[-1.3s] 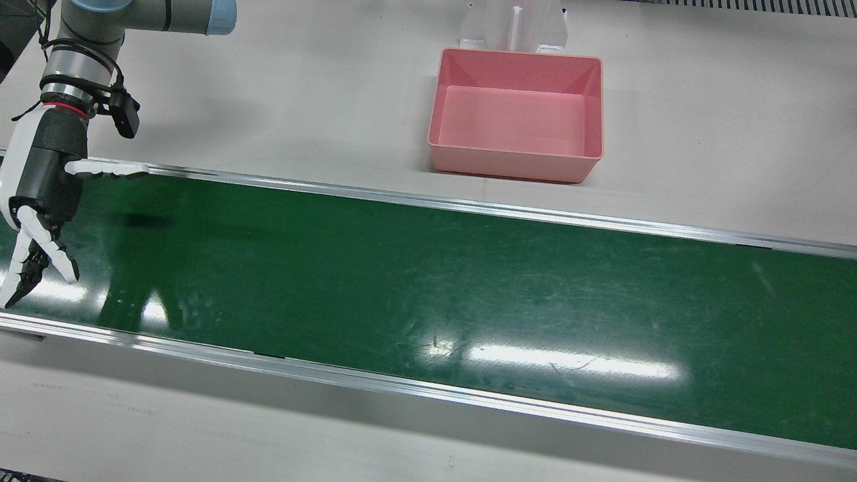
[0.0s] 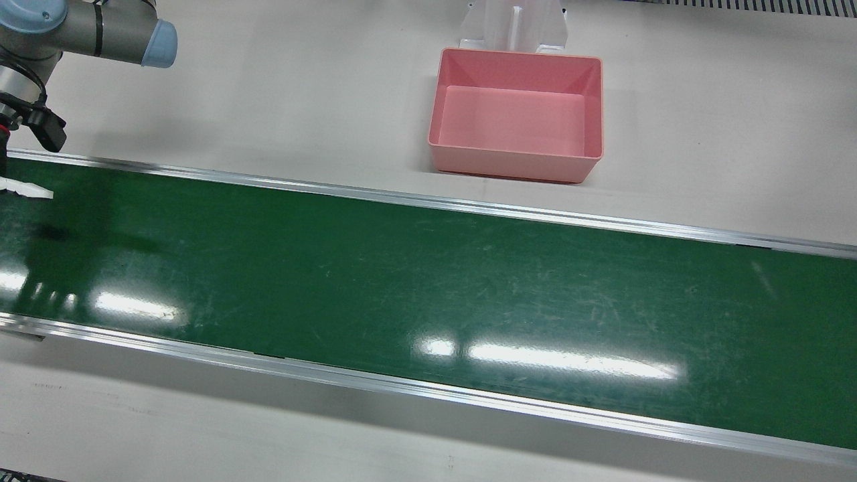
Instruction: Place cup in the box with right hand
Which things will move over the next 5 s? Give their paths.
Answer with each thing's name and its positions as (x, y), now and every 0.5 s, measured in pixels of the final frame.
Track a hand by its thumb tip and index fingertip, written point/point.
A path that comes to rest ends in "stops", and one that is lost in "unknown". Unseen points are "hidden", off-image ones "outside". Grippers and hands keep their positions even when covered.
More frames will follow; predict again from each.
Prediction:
light blue plastic cup: hidden hidden (808, 355) (681, 334) (575, 317) (486, 304) (396, 291) (294, 277) (192, 263) (143, 254) (118, 248)
five-fingered robot hand: (54, 195)/(0, 297) (48, 194)/(0, 297) (46, 194)/(0, 298) (51, 197)/(0, 301) (54, 201)/(0, 304) (54, 206)/(0, 307) (55, 212)/(0, 311) (88, 210)/(29, 313) (121, 208)/(58, 315) (137, 220)/(83, 305) (146, 237)/(107, 289)

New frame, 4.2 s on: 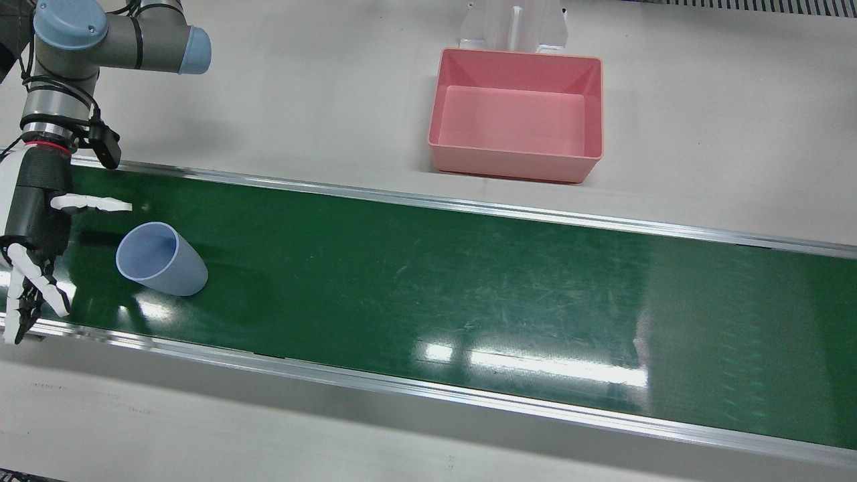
light blue plastic cup: (161, 258) (136, 252) (111, 246) (141, 181) (219, 103) (352, 53) (485, 4) (490, 115) (507, 127) (524, 139) (536, 147)
five-fingered robot hand: (131, 208)/(67, 316) (140, 225)/(91, 300) (149, 242)/(115, 284) (190, 191)/(170, 214) (268, 116)/(260, 129) (394, 58)/(394, 67) (520, 0)/(528, 5) (535, 33)/(506, 92) (403, 77)/(351, 154) (271, 122)/(196, 217) (179, 153)/(88, 260)

